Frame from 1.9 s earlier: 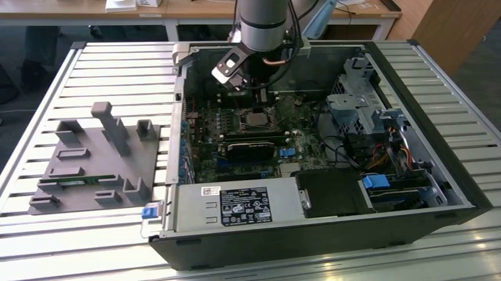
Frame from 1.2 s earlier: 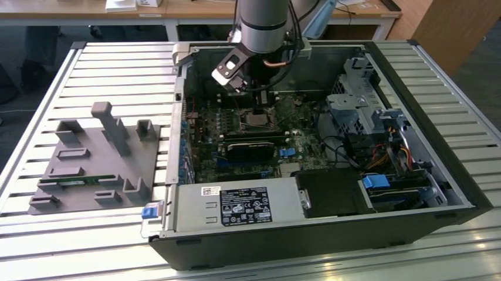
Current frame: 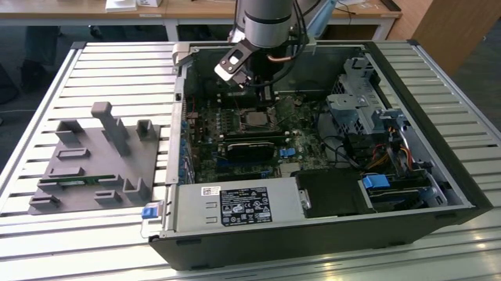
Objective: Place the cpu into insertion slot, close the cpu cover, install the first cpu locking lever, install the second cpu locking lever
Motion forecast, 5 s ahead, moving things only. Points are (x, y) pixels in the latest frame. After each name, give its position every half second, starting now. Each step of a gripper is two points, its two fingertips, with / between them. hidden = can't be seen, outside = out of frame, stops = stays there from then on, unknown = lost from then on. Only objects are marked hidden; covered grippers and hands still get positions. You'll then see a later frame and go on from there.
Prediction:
gripper: (261, 114)/(261, 114) (264, 114)/(264, 113) (266, 112)/(266, 112) (267, 109)/(267, 109) (270, 109)/(269, 109) (273, 109)/(273, 108) (276, 109)/(276, 108) (280, 108)/(280, 108) (282, 107)/(282, 107) (285, 106)/(285, 106) (289, 106)/(289, 106)

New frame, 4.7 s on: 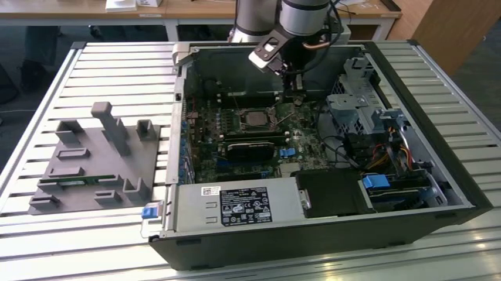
gripper: (287, 106)/(287, 106) (290, 106)/(290, 106) (293, 105)/(293, 105) (295, 105)/(295, 105) (297, 105)/(297, 104) (300, 104)/(299, 104) (300, 105)/(300, 105) (300, 107)/(299, 106) stops

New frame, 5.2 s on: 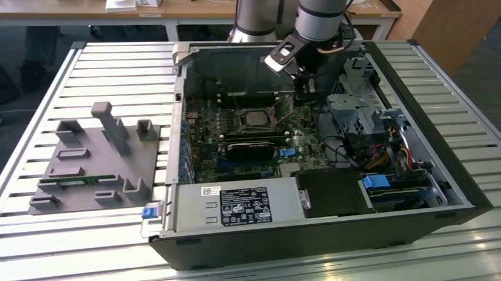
metal CPU locking lever: (277, 102) (277, 102) (276, 101) (275, 101) (273, 101) (271, 101) (269, 101) (267, 101) (266, 102) stops
gripper: (296, 108)/(296, 108) (293, 108)/(293, 108) (291, 108)/(291, 108) (288, 109)/(288, 108) (285, 109)/(285, 109) (283, 110)/(283, 110) (278, 111)/(278, 111) (273, 112)/(273, 112) (269, 114)/(269, 114) (266, 116)/(266, 115) (261, 117)/(261, 117)

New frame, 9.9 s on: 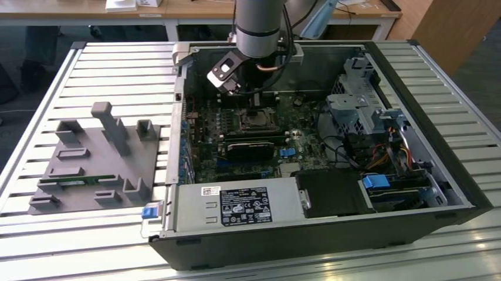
gripper: (252, 119)/(252, 119) (254, 119)/(254, 118) (257, 118)/(257, 118) (257, 118)/(257, 118) (257, 118)/(257, 118) (257, 118)/(257, 117) (258, 114)/(258, 113) (258, 107)/(258, 107) (259, 102)/(259, 102) stops

